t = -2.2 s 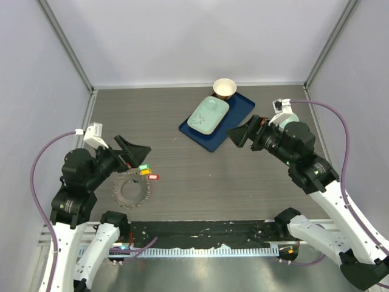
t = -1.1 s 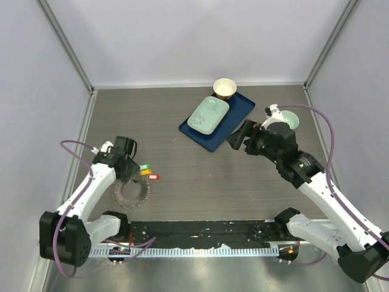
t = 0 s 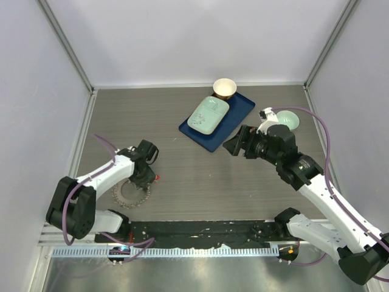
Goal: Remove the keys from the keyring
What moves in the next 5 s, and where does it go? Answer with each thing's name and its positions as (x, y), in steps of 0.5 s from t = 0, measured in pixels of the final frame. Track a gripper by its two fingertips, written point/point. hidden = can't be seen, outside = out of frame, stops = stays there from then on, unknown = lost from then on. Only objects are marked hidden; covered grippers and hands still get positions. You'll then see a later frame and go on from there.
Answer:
large metal keyring with coloured key tags: (132, 188) (136, 186) (142, 182) (155, 179) (167, 178) (179, 183) (184, 186) (184, 183) (187, 178) (188, 175) (190, 174)
robot's left gripper: (142, 187)/(149, 182) (148, 184)/(148, 184) (154, 174)/(154, 174) (160, 168)/(161, 168) (169, 171)/(169, 171) (178, 175)/(178, 175) (182, 178)/(182, 178) (184, 177)/(184, 177) (181, 166)/(188, 169) (178, 161)/(185, 174) (186, 171)/(186, 172)
robot's right gripper: (225, 145)/(240, 145) (227, 145)/(243, 146) (215, 156)/(226, 157) (188, 177)/(199, 173) (182, 145)/(196, 142) (199, 170)/(204, 151) (195, 179)/(194, 161) (192, 178)/(191, 168) (194, 172)/(194, 172) (193, 164)/(193, 164) (196, 165)/(197, 158)

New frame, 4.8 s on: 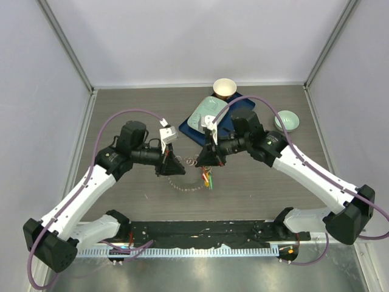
large metal keyring with coloured key tags: (188, 174) (192, 173) (189, 157) (180, 143) (179, 147) (175, 152) (178, 157) (190, 154) (198, 159) (197, 165) (193, 168)
robot's left gripper: (184, 170)/(185, 171) (184, 169)/(184, 171) (179, 154)/(180, 156) (173, 142)/(174, 143) (170, 146)/(171, 147) (167, 149)/(167, 150) (168, 156)/(168, 158) (156, 143)/(165, 158) (153, 141)/(166, 156) (168, 153)/(174, 173) (171, 165)/(173, 188)
robot's right gripper: (195, 164)/(195, 164) (211, 151)/(217, 139) (214, 146)/(219, 135) (185, 151)/(190, 144) (190, 147)/(205, 135) (196, 168)/(207, 150) (185, 163)/(186, 160) (201, 157)/(202, 156) (210, 159)/(211, 157) (211, 167)/(211, 165) (202, 164)/(203, 162)

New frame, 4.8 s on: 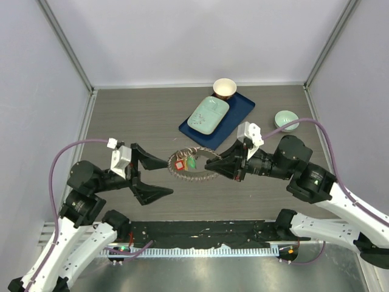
large metal keyring with coloured key tags: (194, 164) (190, 177) (189, 170) (188, 164) (188, 167) (188, 175) (189, 177) (190, 169) (183, 153) (179, 148) (178, 148)
robot's left gripper: (171, 164)/(173, 188) (164, 159)/(169, 180) (161, 162)/(164, 171) (155, 146)/(161, 151) (158, 146)/(168, 160) (164, 167)/(167, 178) (173, 173)/(174, 180) (175, 174)/(175, 175) (173, 160)/(173, 161) (169, 155)/(170, 156) (170, 156)/(170, 156)
robot's right gripper: (206, 163)/(206, 161) (200, 176)/(200, 174) (200, 177)/(200, 175) (198, 160)/(198, 159) (197, 167)/(197, 166) (198, 176)/(198, 175) (198, 177)/(198, 175) (195, 170)/(195, 163) (197, 142)/(204, 137) (174, 160)/(179, 153) (165, 159)/(171, 152)

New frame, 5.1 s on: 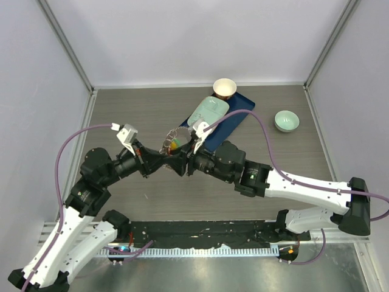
large metal keyring with coloured key tags: (178, 148) (177, 149) (178, 149) (177, 149) (176, 150) (176, 151) (177, 156) (178, 167) (182, 193) (181, 203) (180, 208)
robot's left gripper: (169, 156)/(170, 156) (168, 156)/(168, 156) (170, 157)/(170, 157) (168, 157)/(168, 157) (167, 158)/(167, 158) (168, 158)/(168, 158) (170, 156)/(174, 160) (161, 150)/(170, 163) (168, 151)/(173, 166) (176, 161)/(176, 178) (178, 172)/(176, 187)
robot's right gripper: (164, 159)/(170, 152) (170, 156)/(175, 150) (167, 155)/(172, 150) (168, 149)/(168, 149) (165, 151)/(167, 148) (167, 151)/(167, 151) (172, 153)/(172, 153) (185, 156)/(185, 156) (192, 174)/(192, 174) (190, 185)/(190, 185) (184, 191)/(184, 191)

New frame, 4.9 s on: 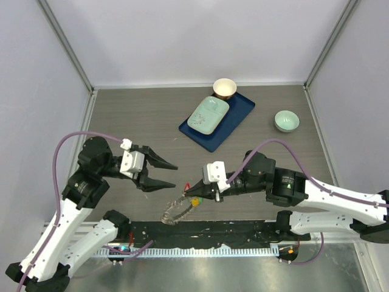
large metal keyring with coloured key tags: (181, 209) (175, 206) (172, 204) (170, 201) (168, 197) (171, 190) (173, 190) (173, 187) (173, 185) stops
robot's left gripper: (178, 169)/(176, 185) (178, 177)/(176, 190) (177, 178)/(176, 189) (177, 179)/(177, 186) (176, 181)/(176, 181) (180, 173)/(180, 173) (179, 170)/(179, 170) (179, 169)/(179, 169) (181, 168)/(181, 168) stops
robot's right gripper: (185, 192)/(185, 192) (179, 189)/(179, 189) (179, 188)/(179, 188) (176, 187)/(176, 187) (176, 183)/(176, 183) (180, 178)/(180, 178) (181, 177)/(181, 177) (181, 175)/(181, 175) (182, 174)/(182, 174) stops

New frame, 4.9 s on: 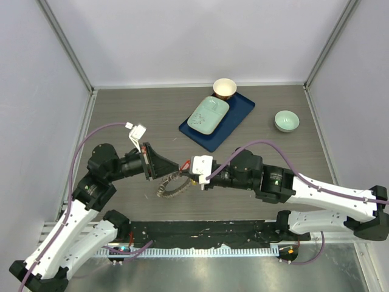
large metal keyring with coloured key tags: (174, 184) (174, 184) (177, 187) (180, 189) (179, 186) (178, 190) (178, 203) (176, 205) (173, 204) stops
robot's left gripper: (179, 166)/(179, 166) (179, 168)/(179, 168) (181, 170)/(181, 170) (183, 173)/(183, 173) (184, 169)/(185, 173) (179, 166)/(181, 179) (178, 169)/(178, 187) (179, 174)/(177, 190) (179, 177)/(177, 190) (179, 181)/(177, 194) (179, 184)/(178, 191)
robot's right gripper: (181, 172)/(181, 172) (182, 171)/(182, 171) (185, 172)/(185, 172) (188, 175)/(188, 175) (186, 175)/(186, 175) (186, 178)/(186, 178) (185, 189)/(185, 189) (182, 191)/(182, 191) (179, 191)/(179, 191) stops

